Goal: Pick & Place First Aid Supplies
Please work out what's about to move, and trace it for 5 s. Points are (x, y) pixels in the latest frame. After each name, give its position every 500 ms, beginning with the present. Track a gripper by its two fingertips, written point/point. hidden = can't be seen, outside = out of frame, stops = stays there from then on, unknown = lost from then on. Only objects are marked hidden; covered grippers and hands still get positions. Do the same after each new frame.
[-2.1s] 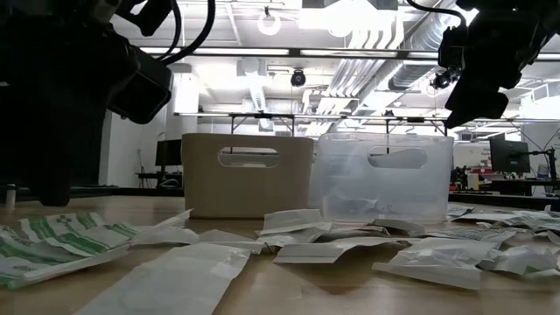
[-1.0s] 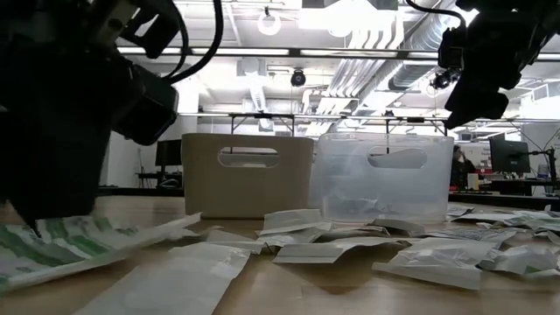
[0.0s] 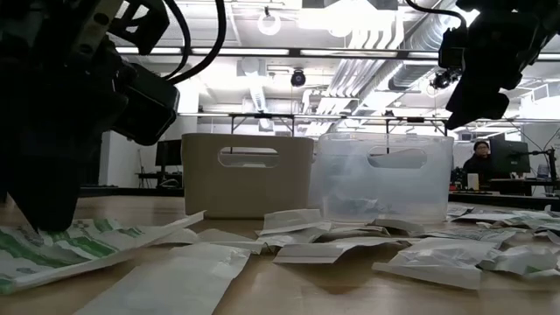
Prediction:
green-and-white bandage packet: (110, 235) (158, 171) (206, 107) (260, 81) (317, 81) (290, 115) (264, 149) hidden hidden hidden hidden
robot's left gripper: (43, 227)/(43, 226) (81, 166)/(81, 166) (181, 87)/(181, 87) (251, 64)/(251, 64) (292, 86)/(292, 86) (265, 132)/(265, 132) (248, 148)/(248, 148) (242, 151)/(244, 151) (236, 141)/(249, 138) (203, 103)/(207, 95) (116, 72)/(118, 51)

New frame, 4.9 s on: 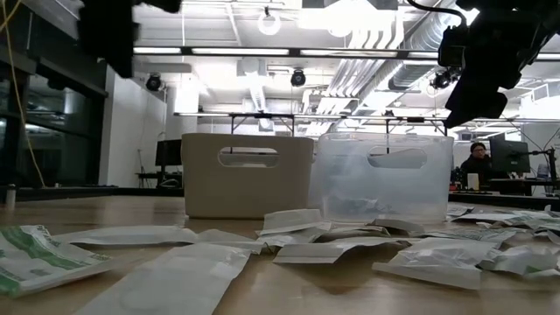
green-and-white bandage packet: (35, 259) (35, 259) (35, 259) (35, 259) (36, 259) (41, 261) (46, 263) (180, 177) (314, 91) (338, 71) (299, 107)
long white bandage packet: (173, 280) (173, 280) (173, 280) (173, 280) (178, 280) (204, 282) (229, 283) stops
robot's left gripper: (133, 75)/(134, 56) (56, 93)/(61, 55) outside/(7, 112) outside outside outside outside outside (252, 52)/(252, 52) (312, 61)/(312, 61) (277, 97)/(277, 97)

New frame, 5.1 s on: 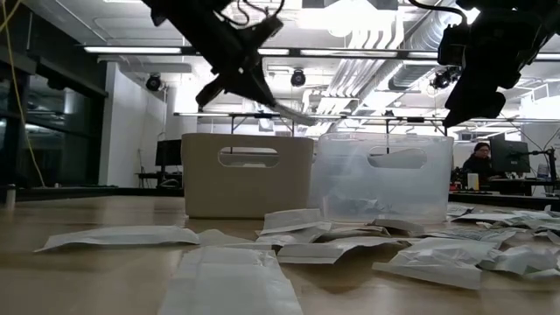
green-and-white bandage packet: (292, 115) (260, 139) (255, 158) hidden hidden hidden hidden hidden hidden hidden hidden
robot's left gripper: (274, 105)/(274, 105) (250, 129)/(250, 129) (249, 155)/(249, 155) (247, 159)/(252, 157) (239, 146)/(246, 144) (218, 122)/(214, 119) (172, 80)/(147, 73) (134, 85)/(92, 91) (111, 150)/(58, 165) (92, 170)/(31, 185) (104, 216)/(46, 227)
robot's right gripper: (448, 108)/(446, 125) (447, 108)/(446, 125) (446, 110)/(446, 126) (446, 110)/(446, 126) (447, 111)/(447, 127) (447, 111)/(447, 127) (445, 112)/(446, 128) (451, 115)/(451, 131) (456, 120)/(456, 136) stops

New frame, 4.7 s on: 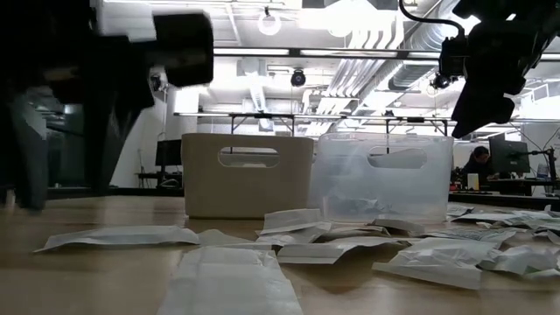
white bandage packet: (123, 237) (123, 237) (109, 242) (101, 244) (150, 196) (229, 110) (278, 78) (275, 120) (265, 145) (259, 158) hidden
robot's left gripper: (93, 186)/(32, 201) (106, 223)/(51, 232) (57, 292)/outside outside (118, 197)/(118, 197) (196, 40)/(196, 40) (268, 80)/(268, 80) (269, 114)/(269, 114) (260, 145)/(260, 145) (259, 158)/(259, 158) (254, 145)/(251, 143)

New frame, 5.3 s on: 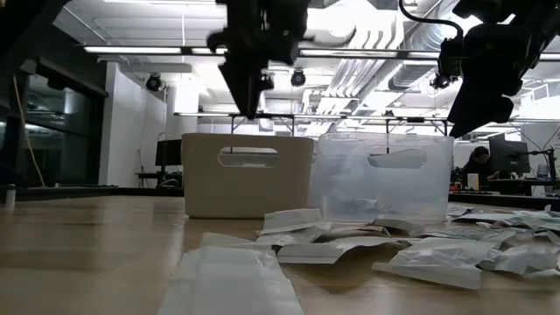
long white bandage packet: (229, 283) (229, 283) (229, 283) (229, 283) (242, 288) (247, 286) (245, 271) (155, 195) (298, 38) (287, 71) (272, 98)
white bandage packet: (233, 242) (233, 242) (233, 242) (233, 242) (236, 249) (238, 250) (236, 242) (183, 141) (292, 26) (285, 65) (272, 95)
robot's left gripper: (250, 121)/(244, 116) (259, 74)/(250, 66) (265, 49)/(258, 23) (249, 191)/(244, 188) (221, 247)/(216, 263) (197, 303)/outside outside (177, 118)/(176, 117) (291, 26)/(291, 26) (284, 59)/(284, 58) (269, 86)/(269, 86)
robot's right gripper: (451, 122)/(453, 136) (452, 122)/(453, 136) (452, 121)/(452, 135) (457, 121)/(455, 135) (458, 120)/(455, 135) stops

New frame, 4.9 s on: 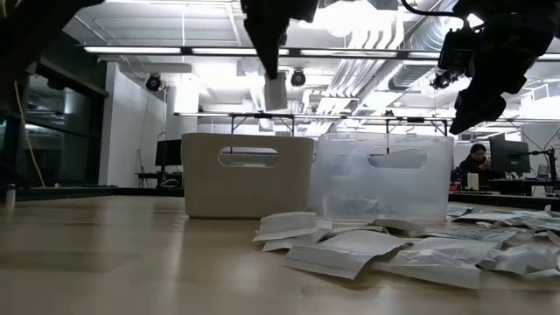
long white bandage packet: (276, 91) (259, 126) (262, 156) hidden hidden hidden hidden hidden hidden hidden hidden
white bandage packet: (275, 88) (259, 123) hidden hidden hidden hidden hidden hidden hidden hidden hidden
robot's left gripper: (272, 80)/(272, 80) (258, 115)/(258, 115) (261, 148)/(261, 148) (263, 150)/(261, 149) (260, 141)/(254, 137) (283, 103)/(274, 93) (311, 59)/(303, 45) (315, 104)/(307, 96) (297, 149)/(330, 143) (310, 190)/(345, 190) (286, 207)/(319, 211)
robot's right gripper: (459, 116)/(453, 132) (456, 115)/(455, 133) (450, 116)/(453, 133) (450, 116)/(452, 134) (453, 114)/(450, 131) (473, 99)/(454, 118) (467, 102)/(450, 120) stops

